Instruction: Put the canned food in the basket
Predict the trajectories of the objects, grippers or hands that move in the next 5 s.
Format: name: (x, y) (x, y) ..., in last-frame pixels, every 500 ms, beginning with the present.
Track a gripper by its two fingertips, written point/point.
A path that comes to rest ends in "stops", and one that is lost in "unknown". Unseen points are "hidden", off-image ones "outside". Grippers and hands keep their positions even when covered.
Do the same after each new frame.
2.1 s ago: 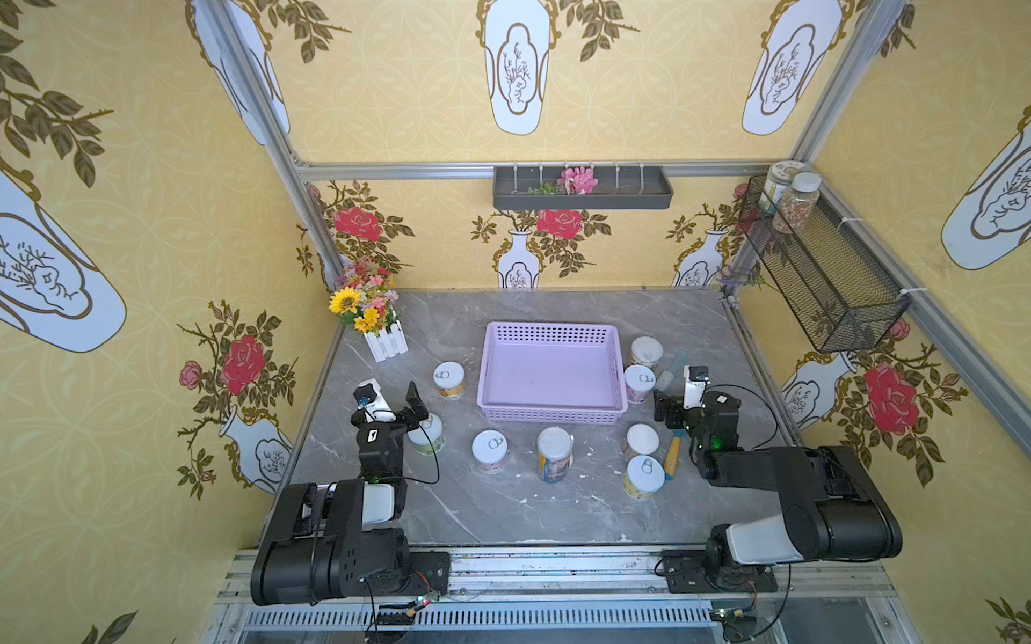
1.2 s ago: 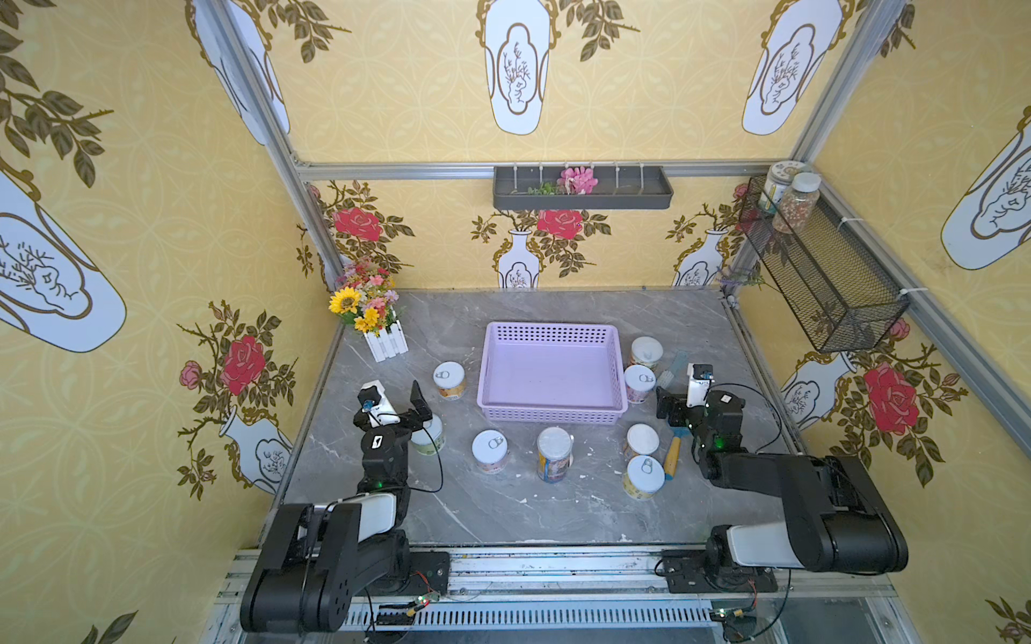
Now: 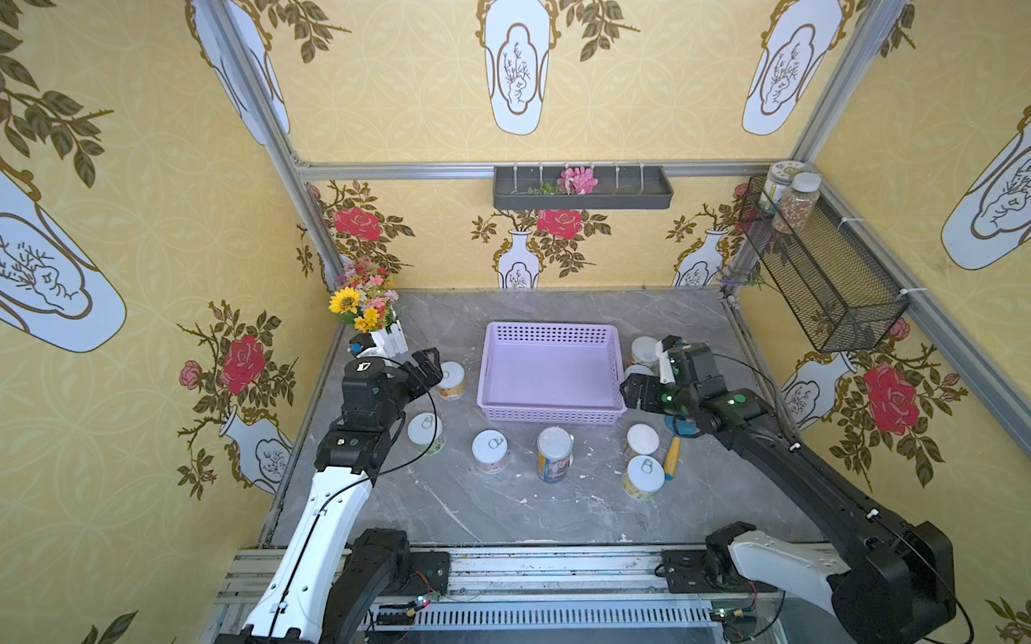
tall blue-labelled can: (554, 454) (554, 454) (554, 454) (554, 454) (554, 454) (554, 454) (553, 456) (551, 457) (564, 423) (599, 369) (594, 344)
robot's left gripper: (402, 371)/(436, 351) (459, 398)/(487, 390) (470, 440)/(493, 432) (458, 443)/(486, 434) (459, 445)/(487, 436) (461, 447)/(489, 438) (462, 448)/(490, 439) (461, 446)/(489, 436) (465, 427)/(494, 417) (490, 391)/(522, 385) (495, 372)/(529, 367)
robot's right gripper: (621, 387)/(659, 394) (548, 442)/(588, 425) (532, 462)/(573, 440) (539, 450)/(581, 434) (534, 450)/(574, 432) (537, 461)/(568, 430) (540, 465)/(564, 436) (544, 461)/(563, 437) (556, 418)/(582, 400) (587, 357)/(617, 352) (584, 331)/(612, 328)

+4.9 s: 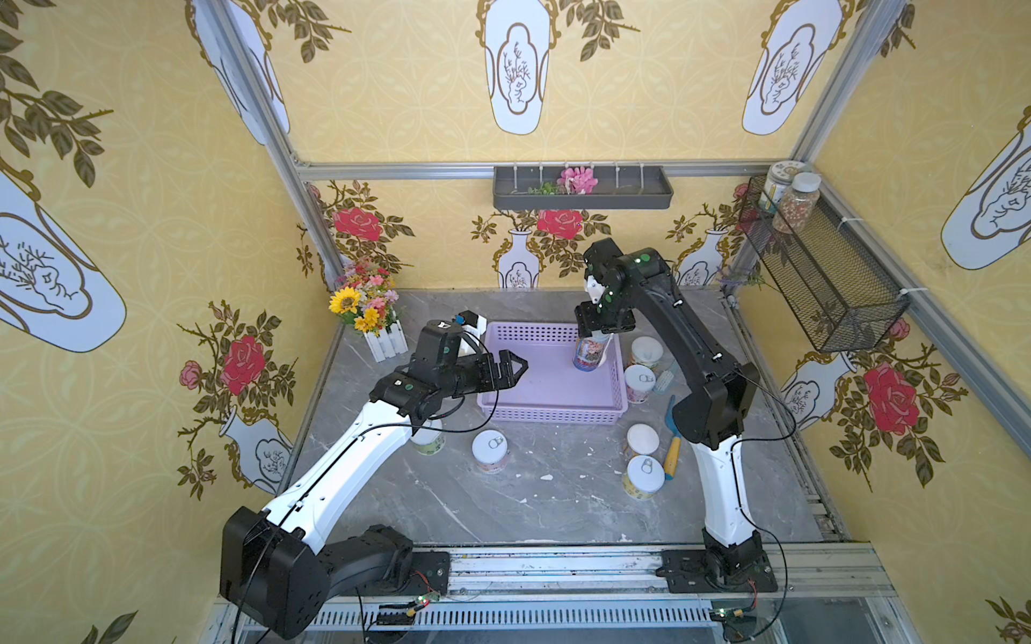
robot's left gripper: (493, 371)/(527, 365) (496, 376)/(531, 373) (494, 383)/(530, 379) (492, 388)/(528, 383) (481, 401)/(520, 396) (465, 433)/(507, 428) (465, 445)/(508, 441) (470, 449)/(511, 446) (475, 450)/(508, 448) (473, 439)/(509, 436) (504, 382)/(540, 382)
robot's right gripper: (582, 335)/(610, 331) (586, 329)/(613, 325) (586, 331)/(612, 327) (580, 330)/(616, 324) (581, 317)/(621, 309) (545, 392)/(585, 375) (549, 430)/(588, 418) (553, 439)/(592, 426) (553, 439)/(592, 427) (558, 441)/(597, 428) (576, 416)/(614, 409)

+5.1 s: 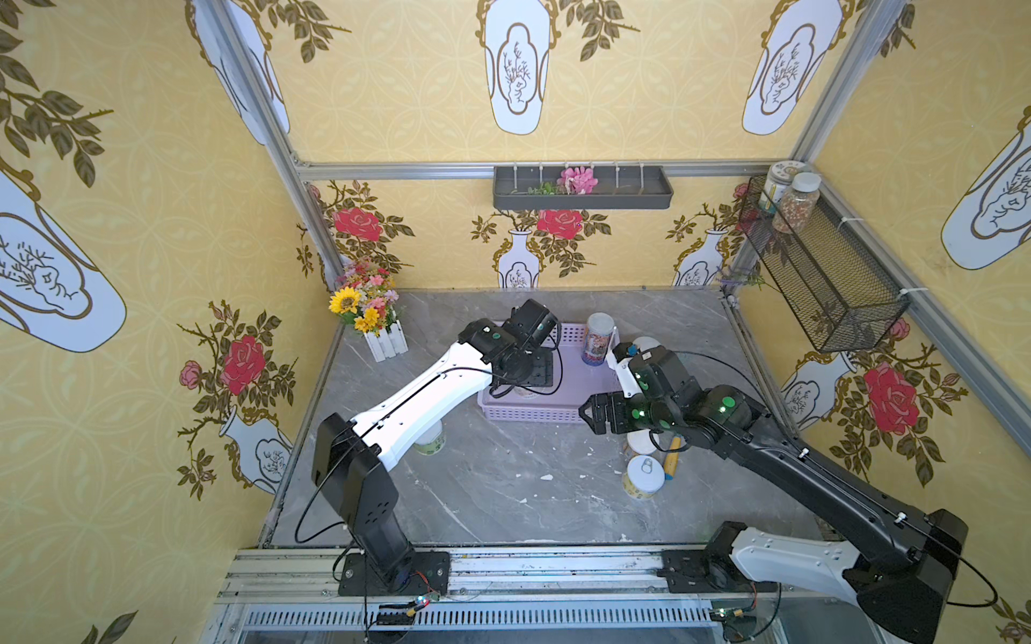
robot's left gripper: (509, 374)/(544, 374) (535, 344)/(565, 343) (545, 340)/(574, 338) (552, 344)/(580, 341) (551, 339)/(584, 334) (528, 338)/(567, 331) (456, 407)/(498, 390) (410, 461)/(446, 430) (405, 445)/(440, 417) stops
robot's right gripper: (580, 412)/(618, 407) (599, 401)/(637, 401) (613, 387)/(647, 393) (614, 387)/(647, 393) (616, 390)/(650, 396) (602, 401)/(639, 401) (532, 435)/(569, 420) (509, 443)/(545, 425) (480, 438)/(516, 424) stops

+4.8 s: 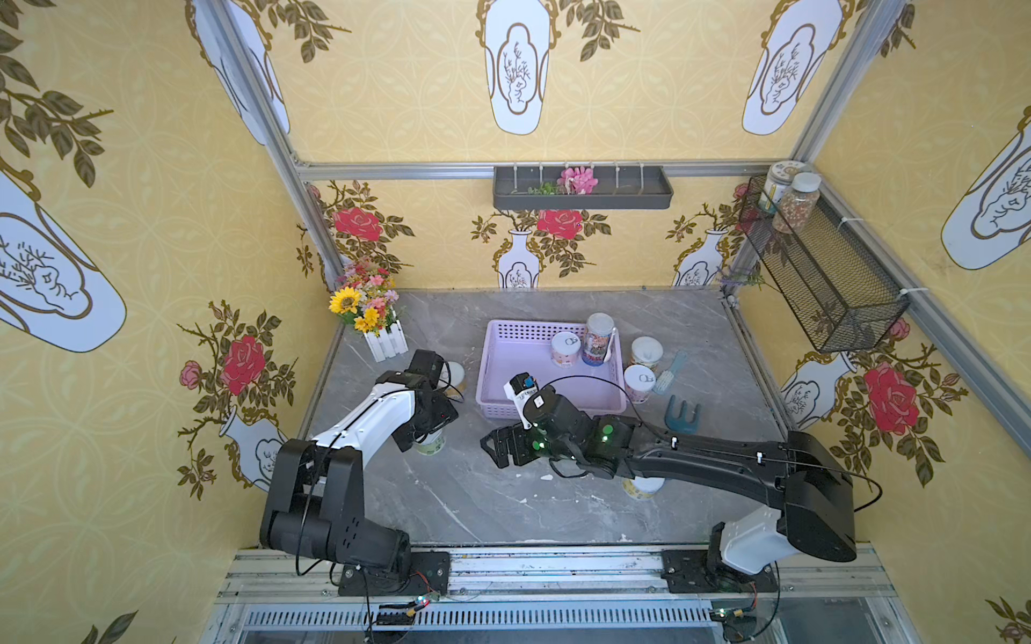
green-labelled can: (427, 433) (427, 431) (425, 402) (481, 364) (529, 334) (534, 340) (536, 346) stops
robot's left gripper: (411, 442)/(444, 420) (411, 438)/(440, 419) (406, 408)/(438, 389) (466, 352)/(499, 344) (513, 331)/(543, 327) (518, 341)/(546, 337) (520, 345)/(548, 341) (521, 343)/(552, 338) (519, 330)/(551, 324) (469, 353)/(506, 341) (426, 382)/(463, 364)
robot's right gripper: (482, 444)/(517, 430) (486, 440)/(521, 427) (512, 423)/(549, 416) (554, 389)/(590, 391) (577, 373)/(612, 378) (580, 368)/(615, 373) (587, 375)/(621, 381) (590, 379)/(624, 386) (580, 383)/(616, 386) (519, 402)/(557, 394) (489, 409)/(528, 398)

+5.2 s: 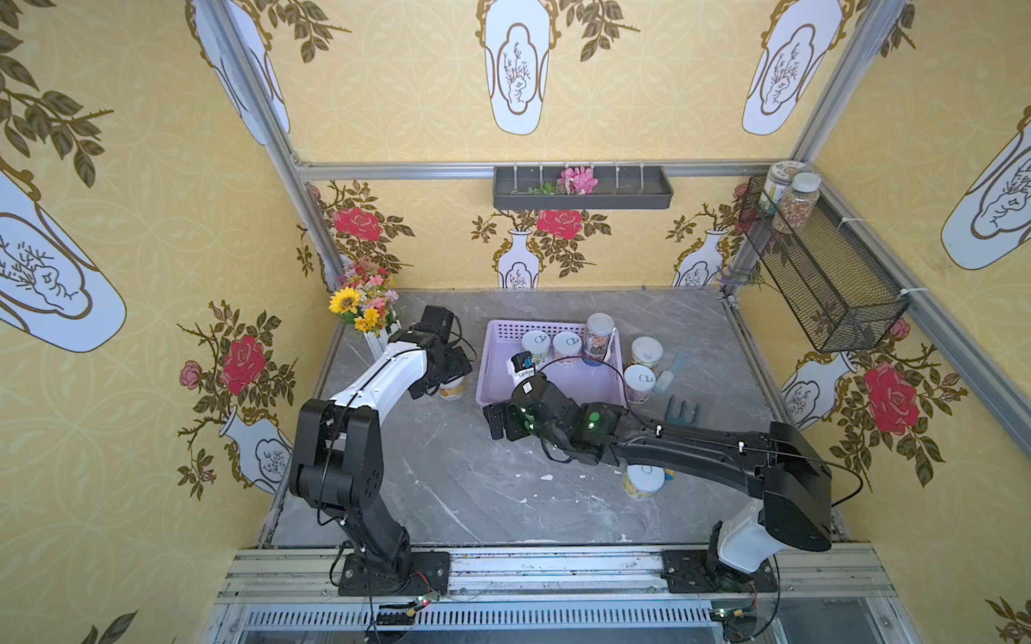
orange-labelled can: (449, 380) (449, 380) (449, 380) (449, 374) (448, 365) (458, 359) (508, 361) (559, 362) (572, 365) (585, 368) (596, 370)
robot's left gripper: (424, 388)/(460, 370) (432, 381)/(467, 366) (435, 382)/(468, 369) (435, 386)/(467, 373) (432, 384)/(462, 373) (445, 351)/(479, 346) (502, 344)/(533, 343) (542, 362)/(573, 363) (572, 368)/(602, 366) (577, 370)/(606, 367) (582, 369)/(614, 365)
robot's right gripper: (485, 410)/(524, 398) (483, 403)/(520, 392) (501, 389)/(533, 382) (519, 382)/(545, 376) (527, 381)/(553, 374) (555, 366)/(583, 361) (583, 363)/(613, 361) (620, 367)/(651, 372) (648, 372)/(680, 383) (649, 380)/(680, 393) (650, 386)/(681, 399)

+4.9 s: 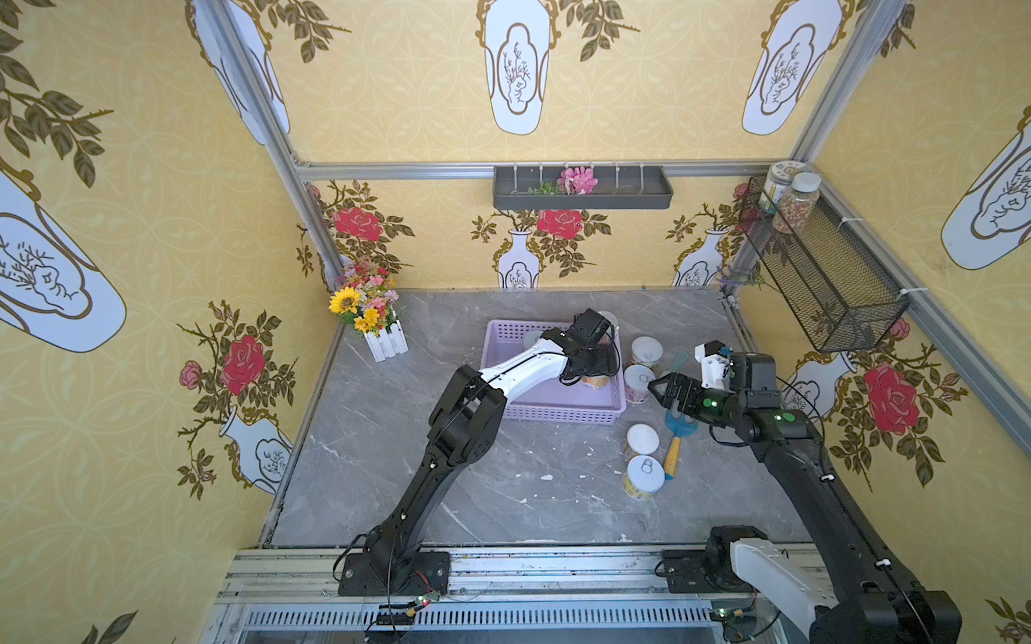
yellow-labelled can: (643, 477) (643, 477) (643, 477) (643, 477) (643, 477) (642, 475) (638, 465) (598, 399) (562, 370) stops
robot's left gripper: (581, 369)/(613, 365) (582, 365)/(617, 360) (570, 388)/(607, 384) (554, 445)/(588, 447) (552, 450)/(586, 452) (551, 451)/(585, 453) (539, 441)/(570, 436) (514, 414)/(543, 401) (505, 414)/(531, 397) stops
robot's right gripper: (649, 385)/(680, 398) (653, 398)/(686, 412) (644, 444)/(687, 460) (624, 470)/(670, 481) (622, 471)/(668, 485) (626, 470)/(661, 480) (621, 457)/(659, 463) (580, 395)/(616, 395) (550, 368)/(581, 363) stops

